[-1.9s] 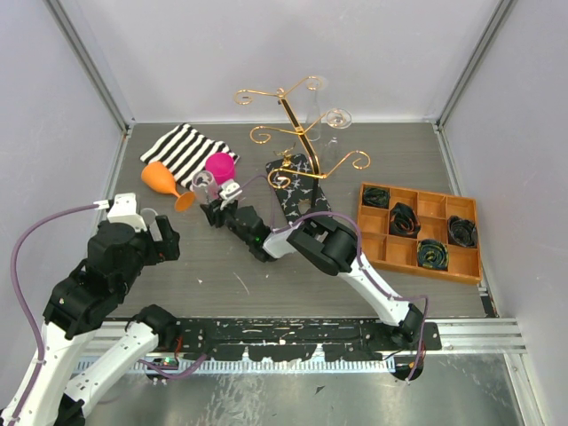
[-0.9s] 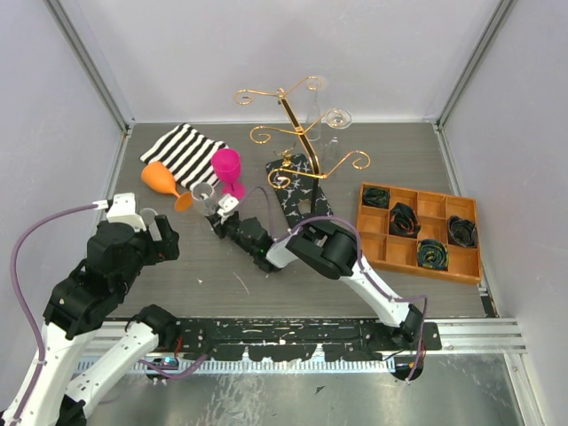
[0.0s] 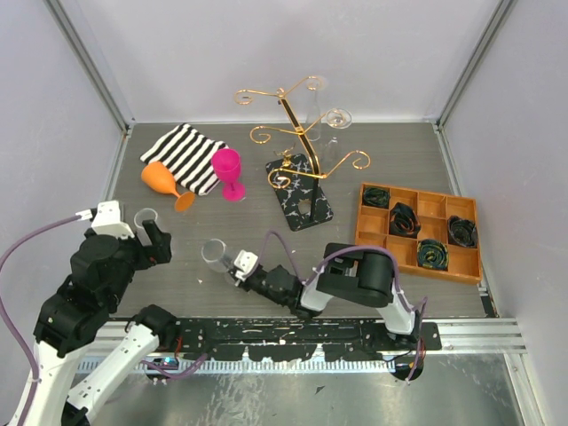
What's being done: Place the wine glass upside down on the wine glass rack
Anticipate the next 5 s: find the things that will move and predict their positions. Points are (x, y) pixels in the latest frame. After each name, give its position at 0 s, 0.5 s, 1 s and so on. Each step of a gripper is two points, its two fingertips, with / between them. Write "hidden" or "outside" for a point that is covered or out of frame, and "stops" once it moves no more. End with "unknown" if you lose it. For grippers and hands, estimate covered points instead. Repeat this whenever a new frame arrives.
clear wine glass: (220, 260) (231, 277) (260, 264) (255, 255) (237, 254) (247, 241) (257, 232) (263, 229) (265, 236) (247, 242) (231, 250)
robot's left gripper: (132, 238)/(168, 233) (138, 232)/(170, 228) (184, 227)/(205, 227) (214, 221)/(224, 219) (220, 219)/(224, 216) (233, 218)/(235, 215) (244, 219)/(245, 218) (241, 219)/(241, 219) (234, 218)/(234, 218) (207, 213)/(207, 213) (193, 220)/(193, 220)
robot's right gripper: (222, 265)/(224, 262) (228, 282)/(230, 278) (245, 260)/(248, 256) (236, 247)/(239, 242) (221, 241)/(225, 237) (231, 223)/(235, 219) (238, 221)/(242, 217) (240, 221)/(244, 217) (243, 240)/(264, 218) (268, 260)/(284, 239) (280, 279)/(298, 264)

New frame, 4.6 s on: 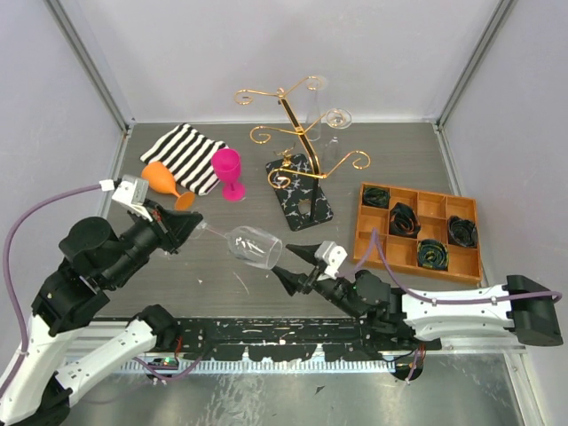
clear wine glass: (241, 243) (227, 253) (250, 272) (278, 298) (291, 311) (292, 312) (292, 310) (296, 301) (303, 285) (310, 269) (315, 255)
robot's left gripper: (200, 214)/(200, 214) (193, 221)/(193, 221) (222, 233)/(222, 233) (268, 252)/(268, 252) (280, 263)/(280, 263) (281, 262)/(281, 262) (281, 262)/(281, 262) (280, 264)/(280, 264) (268, 243)/(279, 260) (249, 229)/(271, 252) (231, 222)/(260, 245)
robot's right gripper: (270, 265)/(285, 246) (281, 280)/(303, 266) (295, 290)/(322, 276) (289, 284)/(303, 273) (272, 296)/(281, 286) (275, 294)/(282, 288) (274, 292)/(279, 288) (273, 291)/(276, 288) (278, 284)/(280, 282) (295, 263)/(298, 261) (338, 225)/(342, 223)

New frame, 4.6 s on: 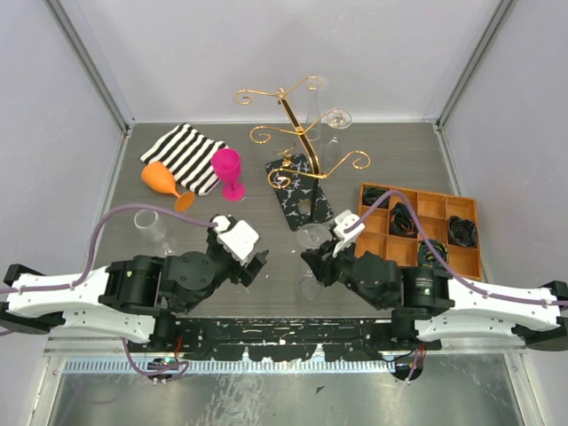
clear wine glass: (311, 264) (317, 251) (322, 238) (331, 223) (338, 213) (343, 204) (342, 201) (341, 200) (342, 198) (343, 189) (345, 182)
robot's left gripper: (244, 227)/(268, 250) (229, 222)/(261, 245) (218, 208)/(251, 223) (215, 207)/(248, 221) (212, 211)/(245, 226) (210, 213)/(242, 229) (201, 211)/(234, 227) stops
robot's right gripper: (302, 253)/(306, 251) (349, 212)/(353, 209) (328, 224)/(332, 220) (321, 215)/(324, 212) (334, 198)/(336, 196) (336, 194)/(338, 192) (336, 192)/(338, 191) (334, 192)/(337, 189) (336, 186)/(338, 184) (339, 179)/(342, 177) (341, 173)/(344, 172)

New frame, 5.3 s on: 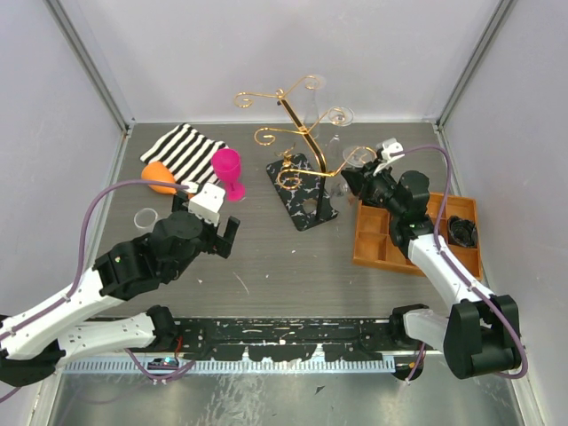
clear wine glass: (348, 179) (350, 184) (346, 200) (350, 211) (352, 211) (352, 210) (352, 210) (352, 210) (352, 209) (353, 207) (352, 201)
robot's left gripper: (202, 210)/(235, 227) (201, 210)/(234, 226) (194, 207)/(228, 222) (242, 171)/(275, 185) (306, 172)/(334, 182) (334, 184)/(359, 189) (341, 185)/(360, 189) (343, 184)/(355, 187) (336, 179)/(346, 181) (327, 175)/(345, 179) (313, 177)/(337, 187)
robot's right gripper: (344, 170)/(347, 169) (349, 170)/(352, 169) (340, 191)/(342, 189) (341, 206)/(343, 203) (342, 208)/(345, 205) (342, 202)/(345, 199) (342, 203)/(344, 200) (342, 204)/(344, 200) (343, 204)/(345, 200) (344, 201)/(346, 198) (346, 189)/(349, 186)

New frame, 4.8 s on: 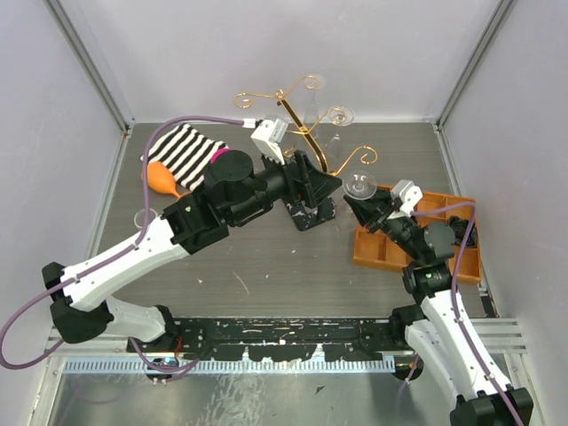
clear wine glass: (353, 203) (351, 195) (346, 189) (345, 176) (350, 174) (355, 173) (362, 171) (367, 173) (365, 177) stops
robot's left gripper: (318, 172)/(340, 180) (278, 171)/(309, 186) (229, 158)/(263, 168) (216, 163)/(250, 173) (214, 162)/(248, 173) stops
robot's right gripper: (346, 194)/(349, 191) (346, 183)/(349, 181) (341, 179)/(343, 177) (343, 166)/(346, 164) (346, 164)/(349, 163) (352, 161)/(356, 159) (362, 157)/(365, 156) (370, 159)/(374, 158) (364, 167)/(368, 166) (357, 171)/(360, 169) (354, 173)/(366, 168)

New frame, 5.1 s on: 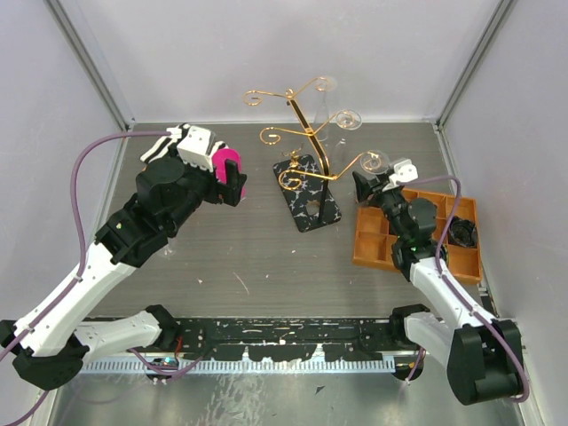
robot's left gripper: (210, 163)/(244, 174) (209, 163)/(244, 174) (205, 165)/(240, 175) (176, 186)/(212, 192) (177, 212)/(212, 214) (177, 213)/(212, 212) (142, 212)/(180, 206) (127, 222)/(165, 214) (127, 231)/(165, 226) (133, 237)/(169, 234) (126, 240)/(162, 235)
robot's right gripper: (354, 172)/(372, 165) (360, 175)/(392, 169) (369, 191)/(400, 189) (373, 208)/(402, 213) (366, 224)/(393, 235) (359, 228)/(386, 236) (342, 239)/(366, 242) (300, 270)/(324, 260) (268, 283)/(291, 266) (219, 277)/(237, 254) (174, 263)/(189, 240)

